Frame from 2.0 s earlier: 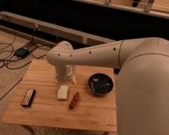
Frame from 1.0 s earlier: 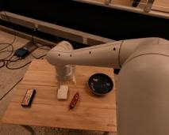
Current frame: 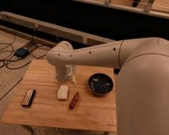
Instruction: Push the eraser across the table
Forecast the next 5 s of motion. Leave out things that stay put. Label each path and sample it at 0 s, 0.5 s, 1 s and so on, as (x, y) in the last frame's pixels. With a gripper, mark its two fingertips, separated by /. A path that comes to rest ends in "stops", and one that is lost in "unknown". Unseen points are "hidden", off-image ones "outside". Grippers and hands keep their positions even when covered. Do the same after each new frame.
robot's right gripper: (60, 89)/(76, 87) (60, 89)/(76, 87) (52, 95)/(69, 90) (37, 109)/(53, 98) (28, 129)/(39, 111) (18, 133)/(27, 116) outside/(22, 119) outside/(18, 121) outside/(16, 122) outside/(16, 122) outside/(18, 121)

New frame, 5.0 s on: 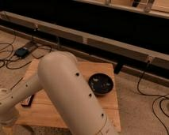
black eraser with orange label: (29, 98) (29, 98) (29, 98) (29, 97) (30, 95) (31, 92) (33, 88) (34, 85) (35, 83) (36, 79) (37, 76)
robot's right gripper: outside/(18, 121) outside/(20, 119) (13, 133)/(21, 116) (15, 128)/(23, 112) (19, 122)/(25, 107) (23, 115)/(29, 101) (25, 111)/(30, 97) (26, 107)/(31, 94) (29, 104)/(33, 91) (30, 99)/(34, 86) (31, 96)/(34, 84)

